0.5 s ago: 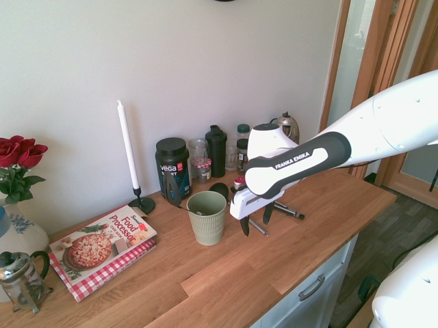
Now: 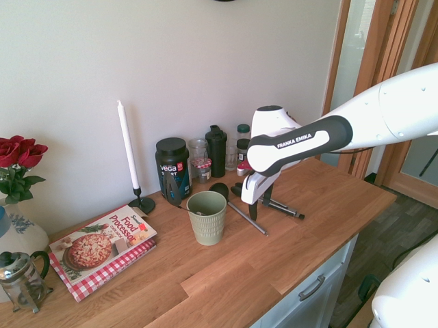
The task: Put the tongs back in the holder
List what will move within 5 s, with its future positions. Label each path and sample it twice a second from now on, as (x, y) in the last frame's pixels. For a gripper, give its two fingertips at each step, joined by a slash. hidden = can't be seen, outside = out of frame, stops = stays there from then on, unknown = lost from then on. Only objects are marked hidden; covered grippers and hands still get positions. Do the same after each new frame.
metal tongs with black tips: (266, 202) (266, 202) (266, 202) (266, 202) (266, 202) (266, 202) (264, 194) (257, 169) (250, 150) (233, 139) (202, 146)
robot gripper: (254, 221)/(266, 206) (250, 212)/(260, 199) (247, 206)/(255, 194) (247, 209)/(255, 198) (249, 207)/(254, 199) (251, 204)/(253, 200) (252, 193)/(254, 189) (254, 167)/(257, 164) (249, 148)/(252, 146) (233, 137)/(235, 134) (199, 143)/(203, 139)

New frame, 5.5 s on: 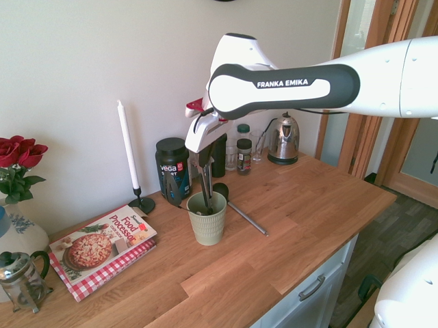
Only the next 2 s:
metal tongs with black tips: (205, 172) (206, 184) (205, 189) (206, 190) (201, 190)
robot gripper: (202, 167)/(205, 164) (202, 178)/(205, 175) (203, 185)/(206, 181) (204, 187)/(208, 183) (202, 188)/(211, 177)

